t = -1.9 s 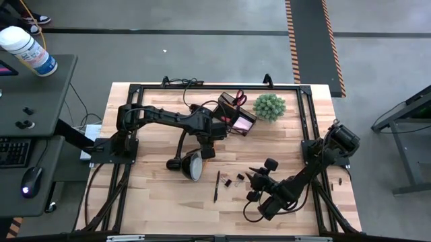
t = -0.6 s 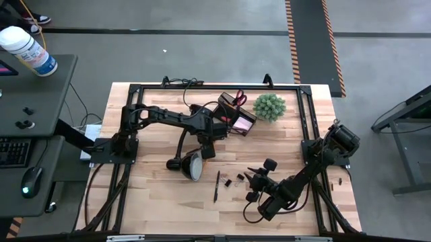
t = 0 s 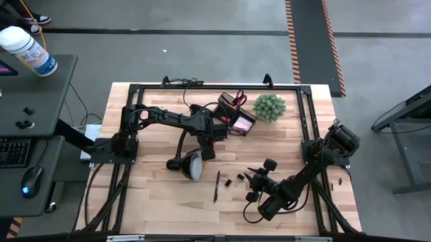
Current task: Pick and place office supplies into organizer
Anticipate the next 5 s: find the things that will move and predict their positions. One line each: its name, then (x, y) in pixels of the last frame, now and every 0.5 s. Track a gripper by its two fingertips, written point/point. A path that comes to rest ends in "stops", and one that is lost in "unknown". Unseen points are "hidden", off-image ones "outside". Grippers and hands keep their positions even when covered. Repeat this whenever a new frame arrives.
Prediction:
black pen: hidden hidden (212, 143) hidden hidden hidden hidden (230, 97) (231, 99) stops
robot's left gripper: (207, 142)/(208, 146) (207, 143)/(207, 144) (215, 143)/(215, 144) (228, 140)/(228, 141) (237, 111)/(237, 112) (245, 96)/(245, 97) (236, 81)/(236, 82) (233, 86)/(234, 87) (233, 92)/(234, 93) (232, 96)/(233, 98) (232, 91)/(233, 97)

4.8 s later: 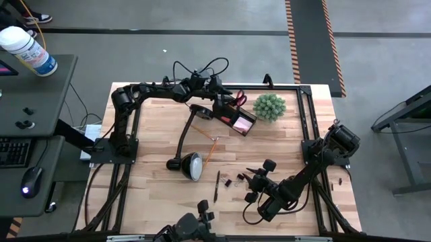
robot's left gripper: (232, 94)/(233, 100) (222, 96)/(222, 102) (211, 128)/(212, 134) (207, 146)/(207, 152) (215, 138)/(216, 145) (215, 132)/(219, 137) (216, 131)/(220, 135) (216, 135)/(221, 139) (213, 139)/(218, 143) stops
robot's right gripper: (243, 172)/(246, 168) (243, 172)/(246, 168) (242, 169)/(244, 165) (241, 166)/(244, 162) (246, 160)/(249, 156) (246, 157)/(249, 153) (242, 165)/(245, 160) (241, 167)/(244, 162) stops

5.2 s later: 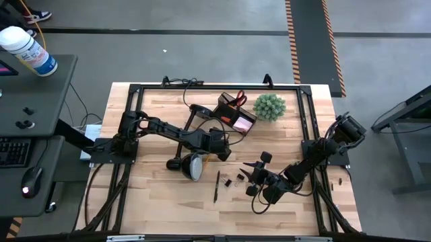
orange pencil: (210, 154) (211, 153) (213, 151) hidden hidden hidden hidden hidden (222, 138) stops
robot's left gripper: (215, 141)/(220, 145) (217, 142)/(219, 144) (221, 142)/(221, 143) (230, 137)/(230, 137) (235, 125)/(235, 125) (227, 130)/(228, 131) (225, 129)/(229, 132) stops

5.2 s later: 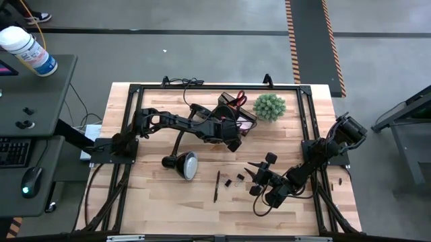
orange pencil: (222, 137) hidden hidden hidden hidden (235, 101) (235, 99) (235, 96) (234, 92) (236, 89) (236, 85)
robot's left gripper: (226, 131)/(230, 134) (227, 132)/(228, 133) (229, 134)/(229, 134) (231, 126)/(232, 126) (237, 107)/(237, 107) (237, 99)/(237, 100) (238, 95)/(238, 95) (238, 93)/(238, 94) (237, 87)/(237, 88) stops
robot's right gripper: (245, 167)/(247, 163) (245, 167)/(247, 163) (245, 167)/(247, 163) (245, 167)/(247, 163) (245, 167)/(248, 162) (246, 164)/(249, 159) (246, 156)/(250, 152) (246, 143)/(250, 140) (251, 139)/(252, 138) stops

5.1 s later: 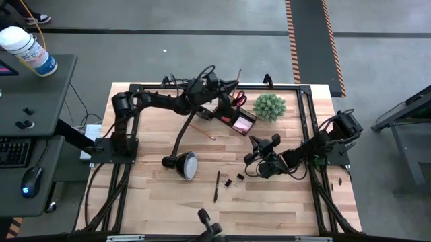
orange pencil: (236, 84) (237, 90) (237, 94) (237, 97) (237, 98) (236, 98) (236, 98) (234, 95) (233, 96) (233, 97) (232, 101)
robot's left gripper: (239, 83)/(239, 83) (238, 88)/(238, 89) (240, 92)/(240, 93) (241, 95)/(241, 95) (241, 95)/(241, 96) (241, 95)/(241, 95) (241, 95)/(241, 95) (239, 92)/(239, 93) (236, 90)/(239, 96) (232, 88)/(235, 95) (229, 87)/(232, 94)
robot's right gripper: (249, 137)/(250, 136) (251, 124)/(253, 123) (250, 104)/(253, 100) (250, 92)/(253, 88) (242, 88)/(243, 84) (240, 87)/(241, 85) (240, 87)/(241, 86) (241, 85)/(242, 84) (242, 84)/(242, 83) (235, 85)/(235, 84) (228, 89)/(229, 89)

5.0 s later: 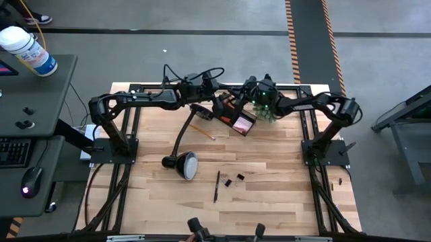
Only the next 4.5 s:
robot's left gripper: (229, 87)/(232, 94) (229, 87)/(232, 95) (227, 88)/(230, 95) (221, 105)/(223, 113) (212, 123)/(215, 131) (209, 129)/(212, 138) stops
robot's right gripper: (228, 89)/(229, 89) (227, 96)/(229, 92) (233, 89)/(235, 85) (238, 113)/(240, 108) (230, 135)/(232, 130) (222, 142)/(225, 137) (214, 143)/(217, 138) (213, 140)/(216, 136) stops

